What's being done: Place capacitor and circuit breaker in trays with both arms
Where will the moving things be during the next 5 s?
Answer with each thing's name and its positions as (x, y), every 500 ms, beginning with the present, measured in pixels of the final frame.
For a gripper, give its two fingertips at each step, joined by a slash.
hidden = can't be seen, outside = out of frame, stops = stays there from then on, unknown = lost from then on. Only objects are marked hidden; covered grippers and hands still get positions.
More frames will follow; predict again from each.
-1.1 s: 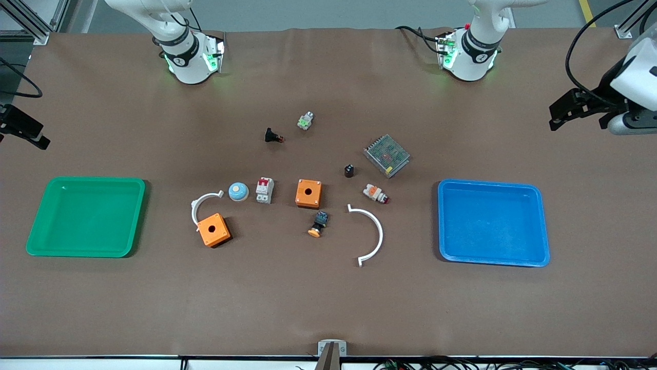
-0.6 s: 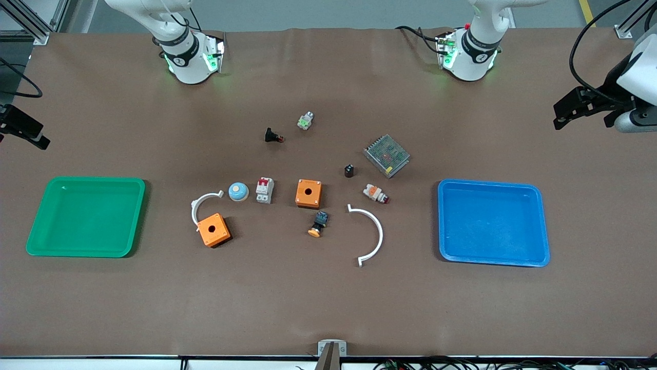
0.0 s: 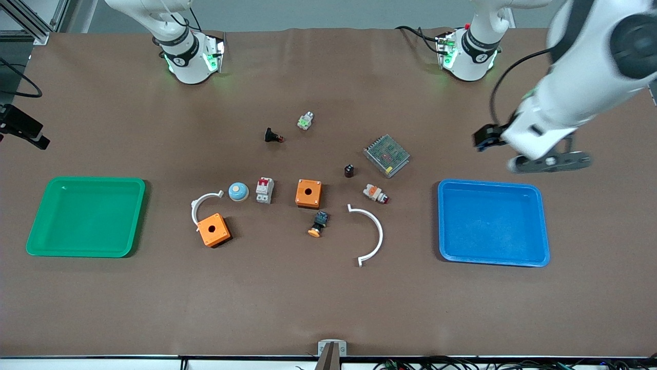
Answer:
small black cylindrical capacitor: (349, 171) (349, 171) hidden hidden hidden hidden hidden (481, 222) (498, 227) stops
white and red circuit breaker: (265, 190) (265, 190) (265, 190) (265, 190) (265, 190) (265, 190) (265, 190) (265, 190) (249, 188) (172, 183) (73, 190)
robot's left gripper: (480, 148)/(520, 146) (386, 172)/(416, 163) (343, 180)/(366, 168) (342, 178)/(358, 168) (343, 176)/(353, 169) (346, 182)/(353, 177) (418, 207)/(427, 201) (485, 225)/(494, 221) (495, 230)/(504, 226) (496, 237)/(518, 227) (543, 216)/(578, 208)
robot's right gripper: (3, 141)/(46, 146) (4, 142)/(48, 146) (75, 172)/(114, 171) (164, 182)/(201, 179) (250, 187)/(280, 189) (253, 193)/(280, 195) (248, 187)/(275, 189) (257, 188)/(269, 188) (254, 186)/(266, 187) (155, 174)/(169, 174) (50, 190)/(64, 189)

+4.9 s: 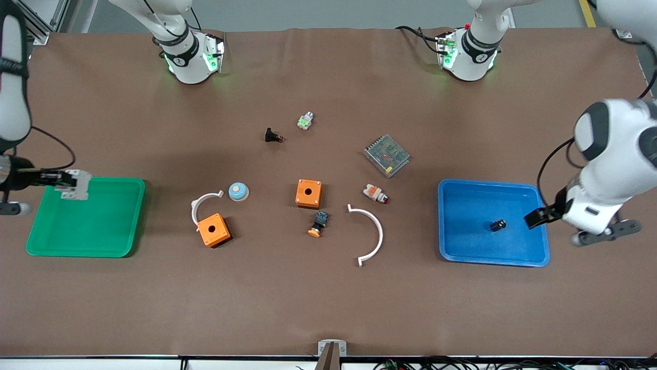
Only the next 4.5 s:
white and red circuit breaker: (75, 185) (66, 206) (69, 217) stops
robot's left gripper: (530, 226)/(563, 217) (560, 165)/(605, 157) (563, 132)/(608, 126) (568, 123)/(613, 118) (571, 122)/(616, 119) (573, 124)/(617, 120) (570, 124)/(614, 121) (557, 120)/(601, 118) (559, 120)/(603, 118) (561, 122)/(606, 119)
robot's right gripper: (60, 183)/(74, 183) (52, 204)/(64, 205) (56, 215)/(68, 216) (43, 214)/(69, 214) (43, 187)/(75, 192) (65, 162)/(98, 166) (73, 154)/(107, 159) (35, 155)/(74, 159) outside/(43, 155) outside/(37, 154)

